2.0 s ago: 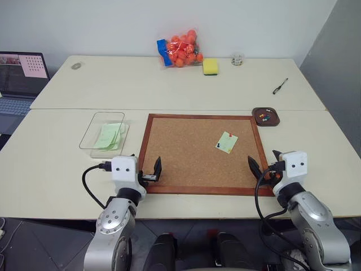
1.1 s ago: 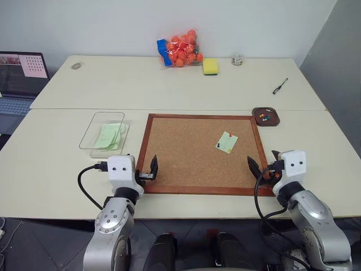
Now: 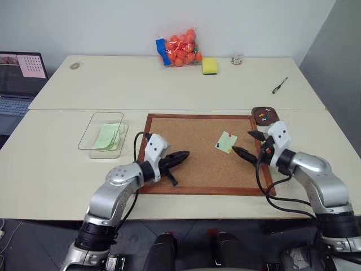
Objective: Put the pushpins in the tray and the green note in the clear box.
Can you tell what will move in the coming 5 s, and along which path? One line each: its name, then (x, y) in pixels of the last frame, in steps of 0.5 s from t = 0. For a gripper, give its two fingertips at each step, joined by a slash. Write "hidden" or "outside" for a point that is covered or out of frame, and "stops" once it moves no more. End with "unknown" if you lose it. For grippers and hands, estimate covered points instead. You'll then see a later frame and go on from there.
red pushpin: (230, 135) (230, 135) (230, 135) hidden hidden hidden hidden hidden hidden hidden (265, 121)
left gripper: (188, 151)/(190, 153) (193, 155)/(195, 157) (194, 155)/(196, 157) (193, 155)/(195, 157) stops
right gripper: (232, 147)/(248, 132) (223, 140)/(237, 128) (222, 137)/(232, 130) (227, 134)/(229, 132) (226, 132)/(229, 130) (231, 126)/(233, 123) (244, 115)/(246, 113) (261, 115)/(263, 113) (259, 117)/(269, 112) (234, 131)/(246, 121) (230, 144)/(237, 135)

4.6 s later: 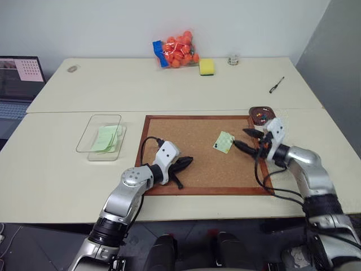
yellow pushpin: (227, 150) hidden hidden hidden hidden hidden hidden hidden hidden (263, 120) (263, 120)
right gripper: (232, 141)/(243, 129) (229, 144)/(236, 136) (226, 148)/(230, 143) (225, 145)/(226, 143) (237, 124)/(238, 122) (257, 114)/(259, 112) (260, 117)/(268, 113) (247, 124)/(262, 117) (220, 141)/(233, 129) (205, 151)/(215, 139) (210, 146)/(214, 141)

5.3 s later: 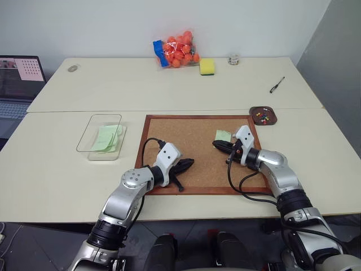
green note: (223, 140) (223, 126) (224, 133) (221, 141) (217, 145) (214, 145) (214, 146) (212, 147) (206, 143) (207, 141) (211, 140)
black pushpin: hidden hidden (216, 142) (215, 151) (211, 158) (209, 159) (208, 159) (206, 155) hidden hidden hidden
left gripper: (193, 159)/(195, 161) (194, 159)/(196, 161) (207, 140)/(208, 142) (209, 138)/(206, 144) (214, 139)/(209, 147) (217, 145)/(213, 150) (215, 147)/(213, 150) (213, 148)/(212, 150) (206, 141)/(206, 143) (207, 137)/(208, 139) (211, 134)/(213, 137)
right gripper: (212, 144)/(214, 142) (213, 131)/(214, 129) (214, 143)/(215, 140) (213, 152)/(213, 150) (209, 159)/(210, 157) (207, 160)/(208, 158) (206, 161)/(207, 158) (207, 152)/(208, 149) (222, 127)/(223, 124) (243, 115)/(245, 112) (257, 115)/(260, 113)

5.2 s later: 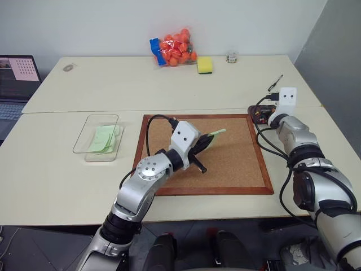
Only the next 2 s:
green note: (212, 139) (213, 138) (201, 134) hidden (107, 135)
left gripper: (212, 134)/(214, 136) (213, 133)/(215, 135) (201, 130)/(204, 132) (121, 117)/(123, 119) (94, 126)/(98, 126)
right gripper: (260, 116)/(262, 114) (255, 113)/(275, 107) (250, 111)/(269, 106) (212, 129)/(223, 109) (200, 135)/(212, 115)

